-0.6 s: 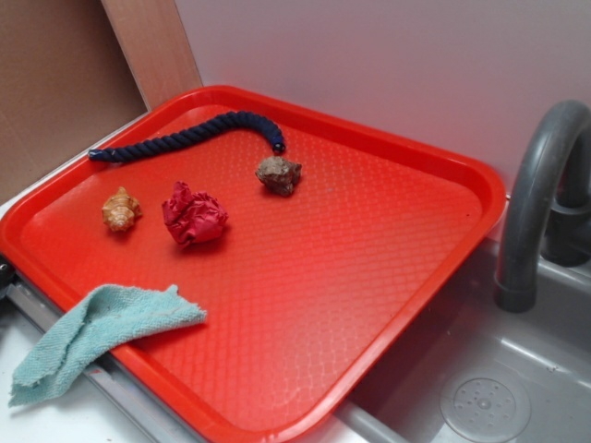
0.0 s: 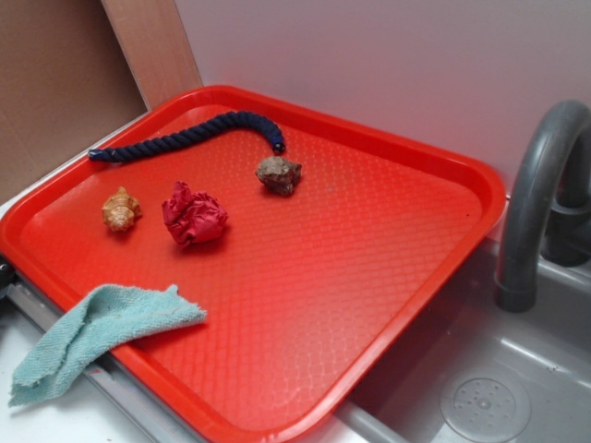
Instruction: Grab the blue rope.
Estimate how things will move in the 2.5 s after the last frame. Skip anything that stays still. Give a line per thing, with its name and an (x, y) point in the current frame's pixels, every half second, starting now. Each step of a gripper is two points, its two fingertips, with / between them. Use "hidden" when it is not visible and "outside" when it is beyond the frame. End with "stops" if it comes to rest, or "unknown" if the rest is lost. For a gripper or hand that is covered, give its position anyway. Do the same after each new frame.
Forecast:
robot's right gripper: outside (6, 14)/(28, 25) (119, 60)/(127, 81) (162, 113)/(176, 136) (179, 125)/(188, 143) (166, 131)/(171, 143)

